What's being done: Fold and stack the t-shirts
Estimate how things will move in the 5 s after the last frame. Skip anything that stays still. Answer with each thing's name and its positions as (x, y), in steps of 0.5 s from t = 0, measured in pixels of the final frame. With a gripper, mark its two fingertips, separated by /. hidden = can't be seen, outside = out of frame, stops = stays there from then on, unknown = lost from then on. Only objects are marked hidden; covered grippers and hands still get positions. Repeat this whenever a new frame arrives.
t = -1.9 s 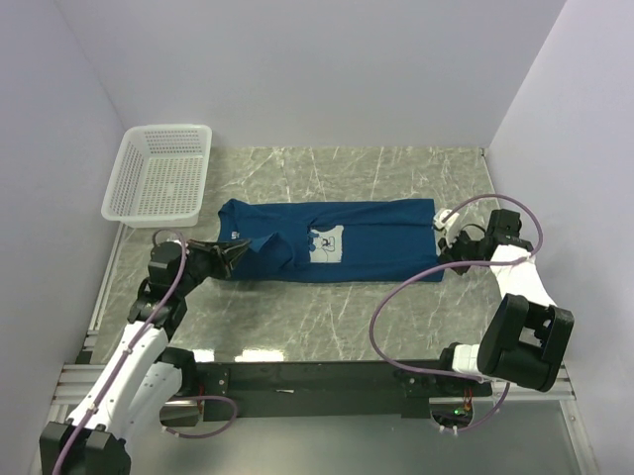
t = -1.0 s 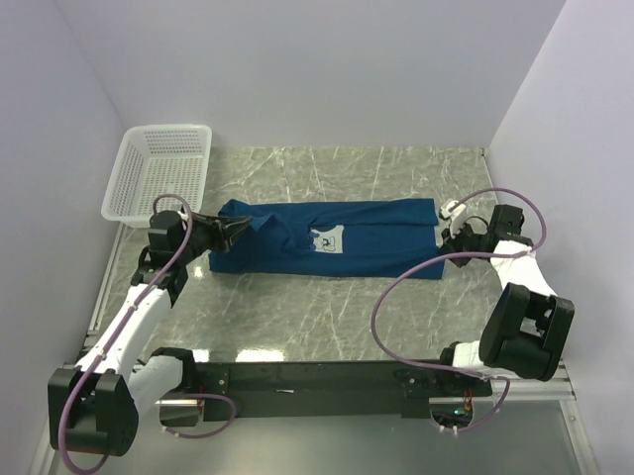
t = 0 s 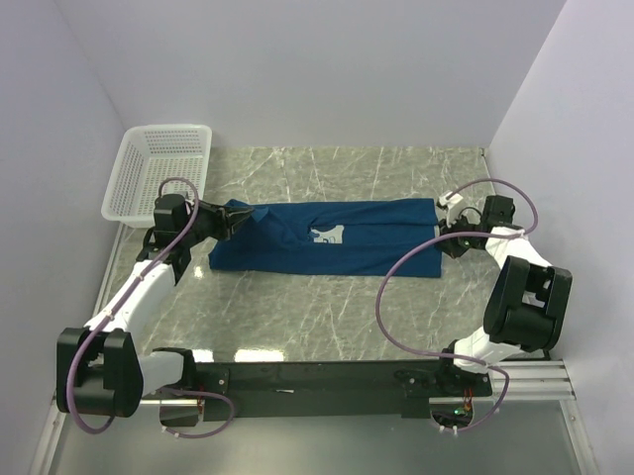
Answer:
robot's left gripper: (251, 209)/(251, 209) (248, 209)/(248, 209) (247, 209)/(247, 209) (244, 210)/(244, 210) (243, 211)/(243, 211) (243, 212)/(243, 212) (245, 216)/(245, 216) (246, 213)/(246, 213) (241, 213)/(241, 213) (243, 222)/(243, 222) (246, 263)/(246, 263)
robot's right gripper: (435, 245)/(435, 245) (432, 235)/(432, 235) (430, 233)/(430, 233) (428, 232)/(428, 232) (428, 232)/(428, 232) (424, 232)/(431, 228) (423, 230)/(432, 224) (423, 230)/(432, 225) (423, 230)/(432, 224) (422, 230)/(431, 224) (377, 251)/(380, 239)

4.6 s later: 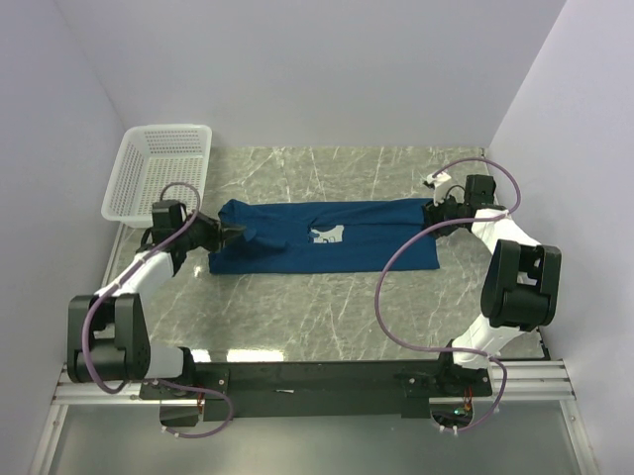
robot's left gripper: (243, 228)/(243, 228) (246, 267)/(246, 267) (243, 281)/(243, 281) (243, 278)/(243, 278) (243, 278)/(243, 278) (243, 278)/(243, 278) (242, 278)/(242, 278) (236, 255)/(236, 255) (234, 234)/(234, 234) (234, 232)/(235, 232) (232, 233)/(235, 219)
robot's right gripper: (421, 230)/(430, 223) (366, 255)/(367, 242) (305, 246)/(303, 231) (264, 249)/(257, 234) (261, 249)/(253, 236) (259, 249)/(251, 237) (253, 243)/(253, 243) (266, 236)/(266, 236) (271, 222)/(271, 222) (277, 221)/(277, 221) (281, 219)/(281, 219)

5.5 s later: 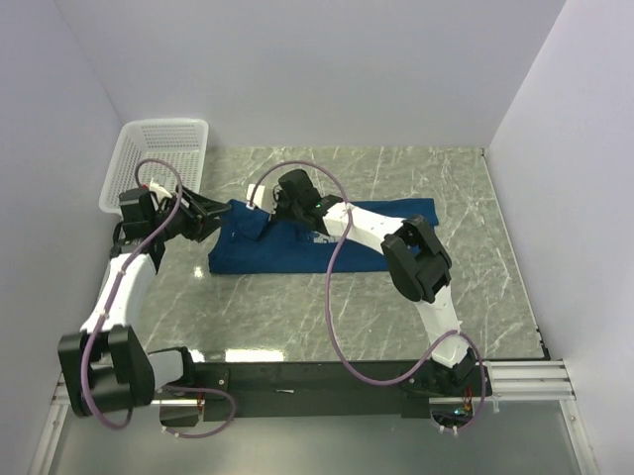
robot's left gripper: (223, 221)/(229, 207) (212, 235)/(221, 222) (197, 243)/(211, 232) (194, 245)/(209, 233) (194, 245)/(208, 233) (194, 245)/(209, 233) (196, 245)/(210, 232) (197, 245)/(211, 233) (199, 246)/(212, 235) (202, 250)/(215, 237) (210, 257)/(221, 244)
robot's right gripper: (285, 207)/(285, 207) (285, 209)/(291, 192) (280, 251)/(277, 234) (257, 245)/(257, 229) (257, 238)/(258, 229) (256, 225)/(256, 225) (257, 196)/(269, 178) (257, 221)/(257, 221) (255, 217)/(255, 217) (257, 214)/(257, 214) (275, 188)/(275, 188)

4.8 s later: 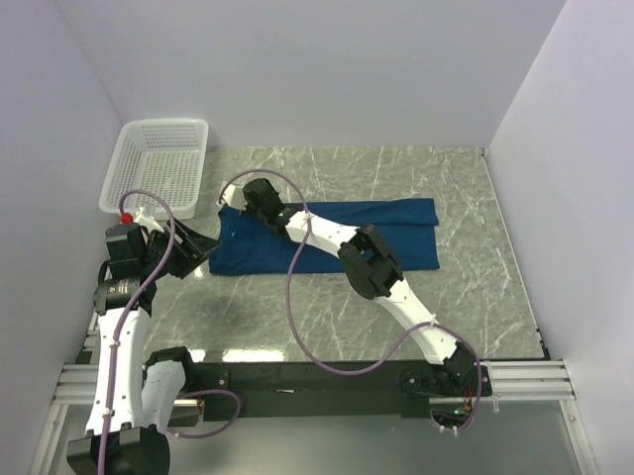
blue t-shirt with white print: (325, 237) (325, 237) (325, 237) (326, 237) (332, 243) (338, 271) (338, 271) (338, 271) (338, 270) (365, 251) (366, 250)
robot's left gripper: (206, 255)/(218, 242) (223, 278)/(230, 263) (238, 289)/(245, 273) (237, 276)/(242, 260) (241, 259)/(241, 258) (241, 240)/(251, 229) (214, 222)/(232, 212) (214, 254)/(231, 243) (219, 256)/(235, 244) (239, 260)/(251, 248) (308, 259)/(324, 249)
robot's right gripper: (264, 197)/(264, 197) (315, 223)/(315, 212) (388, 298)/(387, 275) (389, 269)/(391, 252) (393, 274)/(393, 274) (379, 335)/(373, 314) (320, 230)/(335, 222) (310, 222)/(326, 218) (322, 224)/(322, 224) (371, 196)/(380, 199) (393, 211)/(409, 208)

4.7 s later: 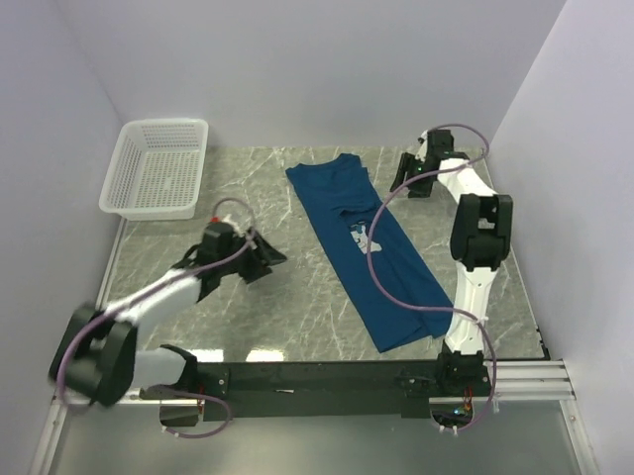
blue t-shirt with white print: (367, 250) (365, 250) (364, 249) (336, 251) (328, 251) (327, 252) (324, 256) (321, 261) stops
robot's left gripper: (271, 269)/(285, 258) (318, 257)/(331, 249) (324, 251)/(324, 251) (270, 244)/(281, 238) (273, 294)/(287, 289) (289, 332)/(295, 330) (281, 338)/(281, 338) (264, 334)/(278, 332) (261, 291)/(282, 288) (267, 315)/(287, 312) (263, 359)/(279, 349)
robot's right gripper: (390, 191)/(406, 196) (396, 223)/(411, 216) (397, 233)/(412, 226) (393, 234)/(406, 228) (365, 214)/(378, 213) (369, 222)/(382, 221) (369, 226)/(383, 224) (358, 209)/(372, 206) (351, 183)/(363, 190) (367, 218)/(380, 210) (370, 359)/(351, 329)

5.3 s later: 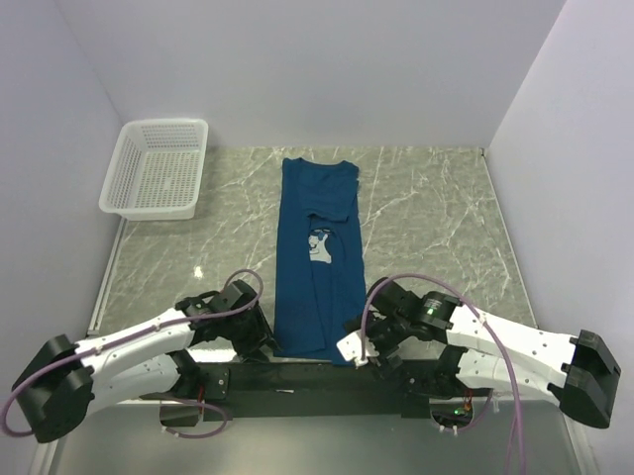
robot's left gripper: (267, 358)/(281, 349) (274, 349)/(277, 347) (280, 340)/(280, 340) (281, 342)/(281, 342) (281, 341)/(281, 341) (282, 343)/(282, 343) (283, 344)/(283, 344) (284, 344)/(284, 344) (284, 345)/(284, 345) (285, 344)/(285, 344) (291, 335)/(291, 335)
robot's right gripper: (370, 369)/(351, 339) (364, 364)/(348, 337) (363, 369)/(350, 353) (356, 361)/(350, 352) (356, 356)/(355, 354) (365, 363)/(353, 345) (373, 362)/(358, 346) (370, 361)/(357, 348) (365, 359)/(354, 348) (355, 353)/(354, 352) (360, 335)/(360, 335)

